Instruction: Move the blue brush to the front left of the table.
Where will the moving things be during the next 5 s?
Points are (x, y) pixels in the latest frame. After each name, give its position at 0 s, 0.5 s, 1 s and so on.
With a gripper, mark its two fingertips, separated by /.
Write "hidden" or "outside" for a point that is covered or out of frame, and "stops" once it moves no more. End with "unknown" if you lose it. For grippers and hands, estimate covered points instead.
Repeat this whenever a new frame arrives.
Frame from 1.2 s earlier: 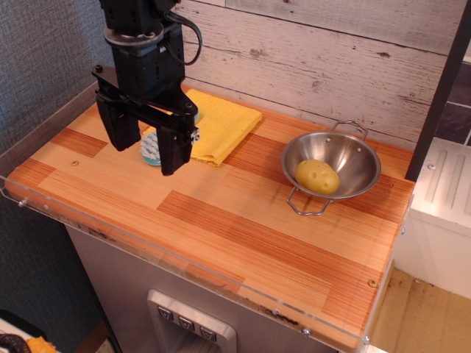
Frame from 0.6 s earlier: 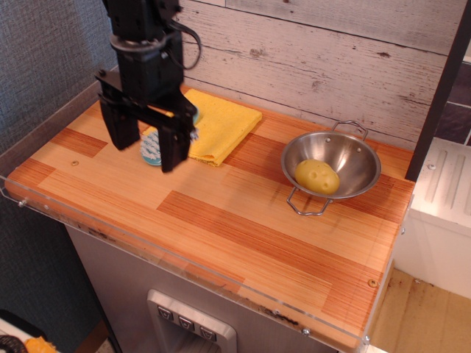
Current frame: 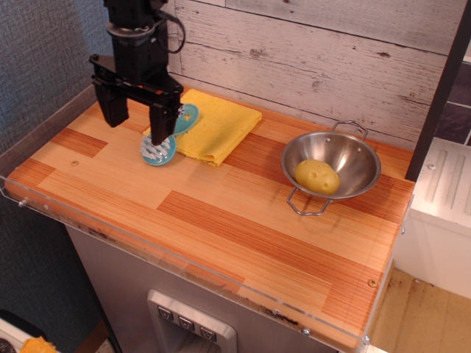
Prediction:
blue brush with white bristles: (170, 135) (170, 135) (172, 132) (175, 125) (177, 107) (175, 77) (146, 89) (71, 104) (66, 114) (80, 123) (80, 132)
black robot gripper: (117, 124)/(159, 143) (113, 135)/(155, 149) (123, 143)/(164, 153) (129, 155)/(167, 162) (137, 143)/(165, 149) (135, 123)/(159, 128) (101, 144)/(130, 149) (32, 155)/(58, 158) (28, 161)/(53, 163) (48, 163)/(74, 166) (72, 147)/(108, 155)

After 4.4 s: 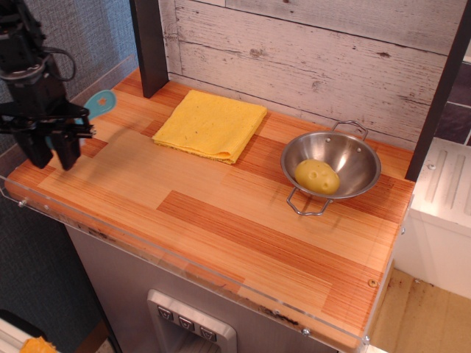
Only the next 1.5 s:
blue brush with white bristles: (80, 121) (80, 130) (80, 139) (80, 146)
black robot gripper: (43, 166)/(67, 168) (67, 150)/(101, 157) (92, 134)/(135, 146) (111, 121)/(163, 138)

